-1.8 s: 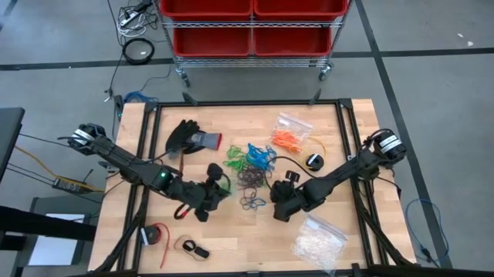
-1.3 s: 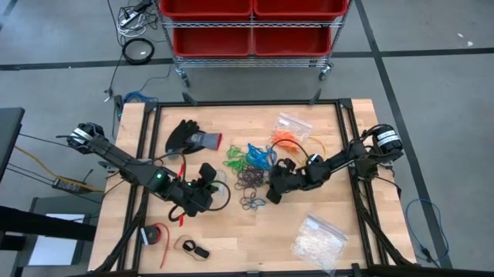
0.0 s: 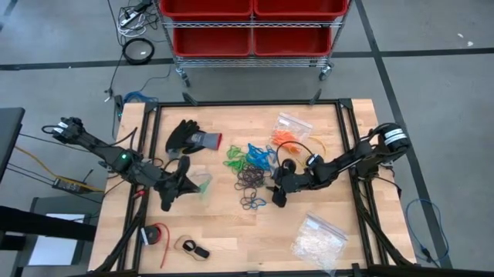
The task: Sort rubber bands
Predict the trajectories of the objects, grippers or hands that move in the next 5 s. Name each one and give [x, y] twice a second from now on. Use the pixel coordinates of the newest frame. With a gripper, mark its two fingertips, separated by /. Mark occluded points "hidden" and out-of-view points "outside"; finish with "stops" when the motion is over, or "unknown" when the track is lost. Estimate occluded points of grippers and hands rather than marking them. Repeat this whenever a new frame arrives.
clear zip bag with green bands: [202, 185] [204, 188] [205, 190] [206, 192] [211, 203] [216, 207] [220, 208] [222, 208] [222, 209] [222, 210] [221, 213]
green rubber band: [261, 182] [259, 182] [257, 182] [255, 182] [218, 189] [217, 201] [221, 204] [223, 206] [222, 208] [220, 210] [218, 215]
robot's left gripper: [201, 191]/[200, 192] [198, 198]/[198, 199] [198, 198]/[198, 199] [201, 199]/[201, 200] [207, 212]/[206, 213] [212, 212]/[211, 213] [216, 212]/[216, 213] [219, 208]/[219, 209] [218, 211]/[218, 211] [216, 214]/[216, 214] [215, 216]/[215, 217]
robot's right gripper: [267, 187]/[270, 179] [266, 186]/[269, 180] [269, 191]/[269, 191] [261, 186]/[261, 186] [224, 187]/[224, 187] [221, 198]/[221, 198] [225, 202]/[225, 202] [228, 209]/[228, 209] [232, 209]/[232, 203] [229, 201]/[228, 193] [223, 199]/[221, 186]

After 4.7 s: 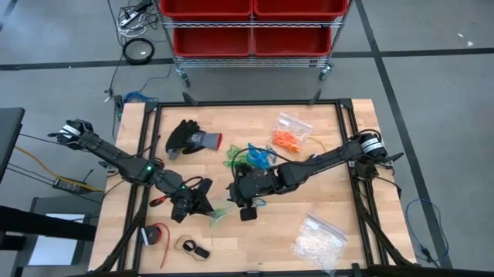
clear zip bag with green bands: [221, 212] [221, 215] [221, 218] [222, 225] [223, 229] [225, 225] [227, 220] [230, 213] [233, 203] [229, 195] [224, 186]
green rubber band: [218, 213] [218, 215] [220, 218] [220, 224] [220, 227] [222, 224] [223, 221] [227, 216] [229, 203] [227, 192] [225, 181]
robot's left gripper: [215, 216]/[215, 216] [214, 218]/[214, 218] [214, 219]/[213, 220] [222, 224]/[221, 225] [222, 224]/[222, 225] [224, 220]/[224, 220] [226, 218]/[226, 218] [226, 218]/[226, 219] [229, 213]/[228, 214] [226, 205]/[225, 206] [224, 194]/[223, 195]
robot's right gripper: [228, 199]/[227, 190] [223, 204]/[220, 191] [222, 199]/[219, 188] [226, 210]/[221, 200] [227, 210]/[224, 201] [230, 202]/[230, 202] [230, 198]/[230, 198] [232, 196]/[232, 196] [234, 194]/[234, 194] [232, 187]/[232, 187] [230, 178]/[230, 178]

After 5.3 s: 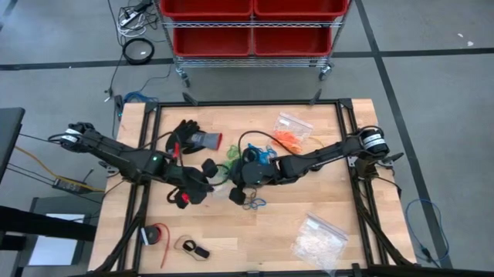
clear zip bag with green bands: [222, 181] [215, 176] [215, 175] [216, 176] [216, 176] [220, 174] [240, 161] [259, 153] [269, 160] stops
green rubber band: [223, 174] [215, 175] [215, 175] [215, 176] [216, 177] [217, 178] hidden [262, 162] [269, 162] stops
robot's left gripper: [214, 190]/[213, 190] [211, 177]/[211, 178] [212, 178]/[212, 179] [216, 179]/[216, 180] [213, 179]/[213, 180] [215, 176]/[210, 187] [210, 159]/[208, 177] [197, 152]/[198, 169] [216, 157]/[217, 173] [226, 160]/[228, 172] [233, 160]/[234, 168]
robot's right gripper: [224, 175]/[224, 175] [215, 171]/[215, 171] [217, 171]/[217, 171] [218, 172]/[218, 172] [218, 171]/[218, 171] [222, 166]/[222, 166] [245, 151]/[245, 151] [266, 133]/[266, 133] [280, 152]/[280, 152] [280, 156]/[280, 156] [278, 157]/[278, 157]

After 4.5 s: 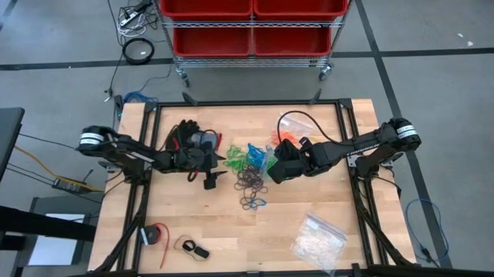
green rubber band: [232, 164] [232, 164] [232, 164] [232, 164] [232, 164] [231, 165] [229, 166] [227, 169] [226, 172] stops
robot's left gripper: [226, 160]/[228, 172] [233, 160]/[234, 168] [232, 164]/[232, 164] [224, 162]/[225, 165] [229, 160]/[231, 167] [230, 162]/[230, 162] [223, 164]/[223, 165] [222, 170]/[222, 172] [222, 175]/[222, 177] stops

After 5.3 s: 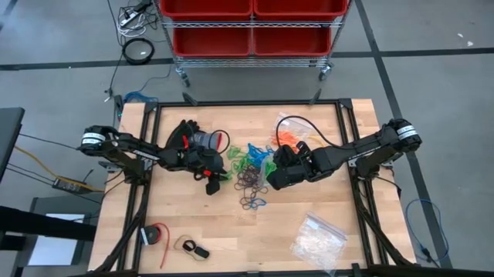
clear zip bag with green bands: [267, 169] [267, 169] [267, 169] [267, 169] [266, 169] [263, 171] [261, 172] [260, 173] [258, 174] [256, 166] [254, 163]
green rubber band: [269, 168] [269, 168] [269, 168] [269, 168] [268, 169] [264, 170] [262, 170] [261, 171] [259, 172] [257, 162] [256, 157]
green rubber band: [226, 176] [227, 176] [229, 177] [233, 177] [244, 179] [256, 184] [259, 184] [259, 180] [258, 177] [256, 168] [255, 164]
robot's left gripper: [227, 174]/[228, 180] [226, 174]/[227, 180] [228, 178]/[228, 179] [234, 176]/[234, 176] [244, 176]/[244, 176] [259, 181]/[259, 181] [262, 176]/[262, 176] [256, 193]/[255, 197] [254, 191]/[250, 202] [252, 180]/[248, 190] [250, 181]/[250, 182]
robot's right gripper: [276, 161]/[276, 161] [276, 161]/[276, 161] [276, 161]/[276, 161] [276, 161]/[276, 161] [272, 161]/[272, 161] [268, 162]/[268, 162] [265, 163]/[265, 163] [264, 162]/[264, 162] [262, 163]/[262, 163] [258, 162]/[258, 162] [257, 165]/[257, 165]

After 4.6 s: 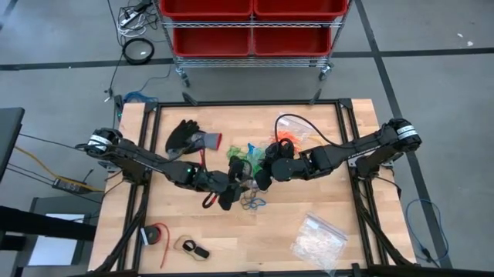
clear zip bag with green bands: [255, 165] [254, 163] [252, 166] [250, 169] [249, 172] [248, 175] [249, 178] [247, 178] [246, 178] [244, 172] [240, 155]
green rubber band: [257, 159] [255, 157] [253, 161] [251, 166] [249, 169] [247, 173] [248, 178] [247, 178] [245, 178] [243, 171] [240, 153]
green rubber band: [255, 166] [255, 163] [253, 167] [251, 171] [249, 174] [248, 178] [249, 183] [247, 182] [246, 182] [244, 175] [242, 157]
robot's left gripper: [253, 178]/[249, 188] [249, 181]/[249, 182] [246, 186]/[246, 186] [240, 186]/[240, 186] [242, 191]/[242, 191] [241, 192]/[241, 192] [239, 188]/[239, 188] [238, 188]/[238, 188] [240, 187]/[240, 187] [237, 173]/[237, 173] [241, 163]/[241, 163]
robot's right gripper: [257, 162]/[257, 162] [257, 165]/[257, 165] [255, 173]/[258, 169] [260, 170]/[266, 163] [251, 195]/[249, 185] [248, 192]/[246, 183] [257, 184]/[256, 179] [263, 176]/[261, 171] [256, 169]/[255, 166] [256, 178]/[256, 178] [250, 193]/[250, 191]

